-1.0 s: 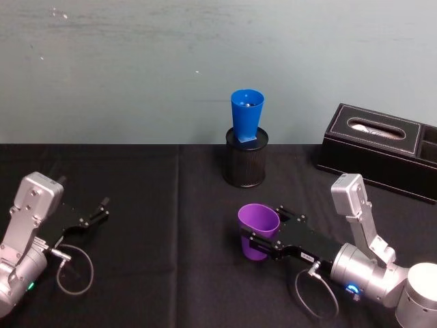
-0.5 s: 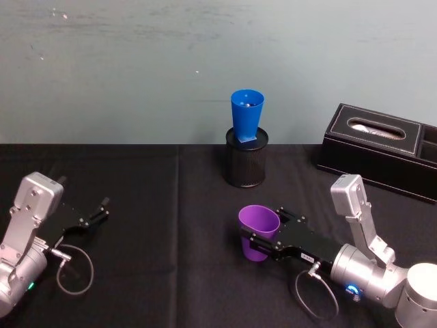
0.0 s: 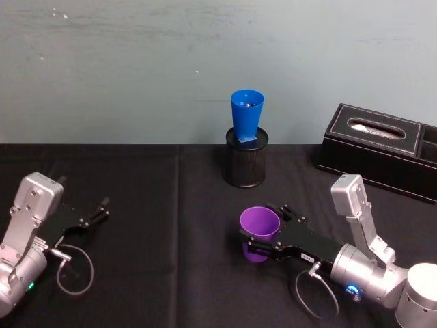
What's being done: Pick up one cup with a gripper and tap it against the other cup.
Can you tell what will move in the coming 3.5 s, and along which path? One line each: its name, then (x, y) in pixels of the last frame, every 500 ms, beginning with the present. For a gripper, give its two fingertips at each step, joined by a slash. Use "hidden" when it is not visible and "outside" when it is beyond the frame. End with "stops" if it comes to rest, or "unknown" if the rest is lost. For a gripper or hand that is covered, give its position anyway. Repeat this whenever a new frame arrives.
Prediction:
right gripper: (240, 234)/(268, 204) (254, 193)/(288, 169) (270, 184)/(307, 169) (281, 195)/(320, 188) (279, 195)/(318, 188) (280, 194)/(319, 187) (281, 194)/(321, 188) (283, 195)/(323, 188)

